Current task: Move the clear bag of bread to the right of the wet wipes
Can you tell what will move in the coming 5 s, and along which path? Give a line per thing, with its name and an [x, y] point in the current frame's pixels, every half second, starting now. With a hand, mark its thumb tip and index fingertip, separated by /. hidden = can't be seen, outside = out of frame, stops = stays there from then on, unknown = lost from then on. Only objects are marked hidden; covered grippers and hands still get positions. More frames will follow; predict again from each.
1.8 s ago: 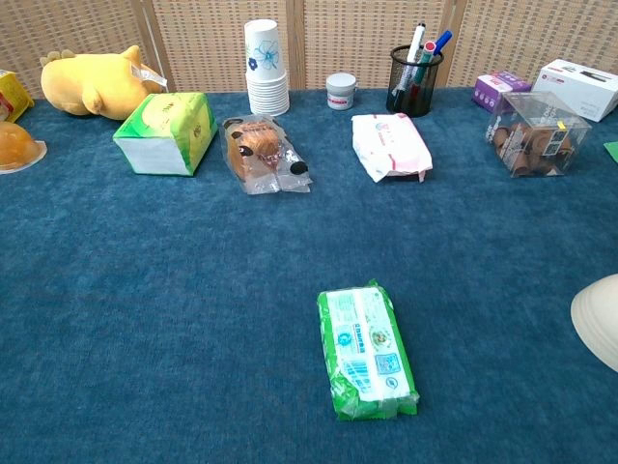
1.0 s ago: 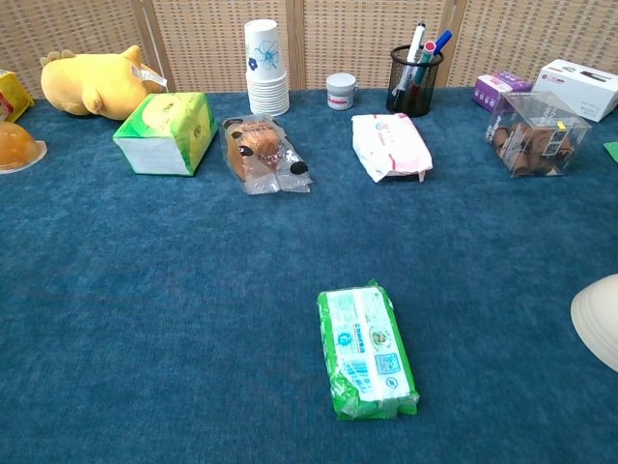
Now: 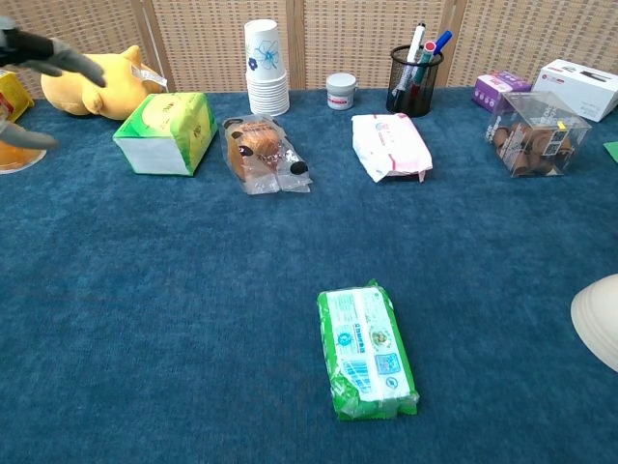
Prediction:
clear bag of bread: [263, 154] [263, 154] [263, 154] [263, 152] [253, 171] [243, 206] [244, 228] [244, 228] [248, 230] [278, 240] [293, 237]
left robot hand: [54, 144]/[103, 83] [155, 131]/[191, 74] [233, 137]/[255, 86] [253, 165]/[278, 121] [249, 193]/[279, 155] [238, 211]/[276, 174] [225, 184]/[269, 138] [178, 172]/[227, 117] [193, 197]/[243, 139] [262, 202]/[304, 142] [238, 211]/[284, 148]

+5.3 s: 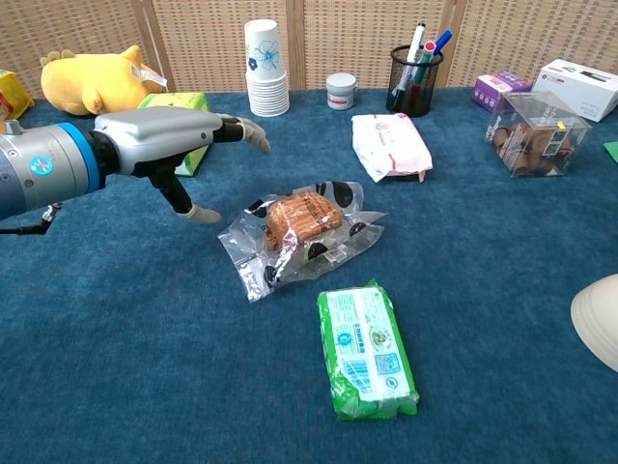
clear bag of bread: [301, 235] [319, 234] [386, 223] [405, 225] [405, 225] [405, 225] [405, 225] [405, 225] [419, 230] [456, 241] [491, 256]
left robot hand: [219, 218]/[268, 152] [268, 228]/[311, 160] [334, 209]/[374, 139] [279, 195]/[318, 119] [84, 173]/[127, 89] outside outside outside outside outside outside
right robot hand: outside outside outside outside outside outside [459, 169]/[408, 126] [378, 178]/[348, 158] [376, 191]/[365, 188] [416, 210]/[414, 215] [448, 225]/[448, 230]

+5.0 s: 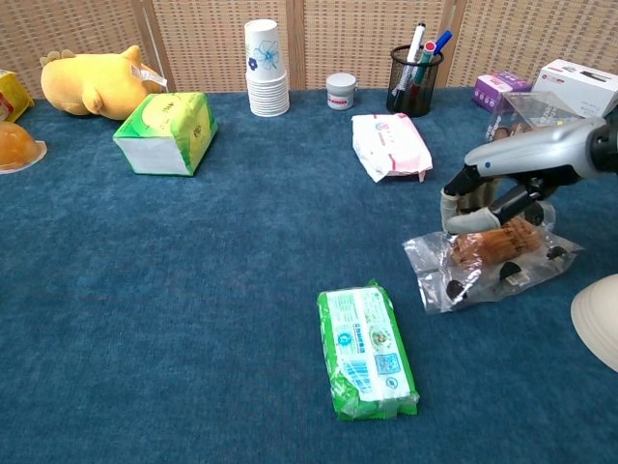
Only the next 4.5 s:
clear bag of bread: [491, 256] [491, 267] [491, 269] [492, 280] [496, 305] [498, 326] [499, 335] stops
right robot hand: [448, 225]/[448, 230] [440, 211]/[436, 214] [481, 217]/[479, 211] [490, 250]/[485, 232] [495, 273]/[487, 252] [490, 281]/[480, 262] [502, 225]/[489, 212] [531, 145]/[513, 135] outside outside

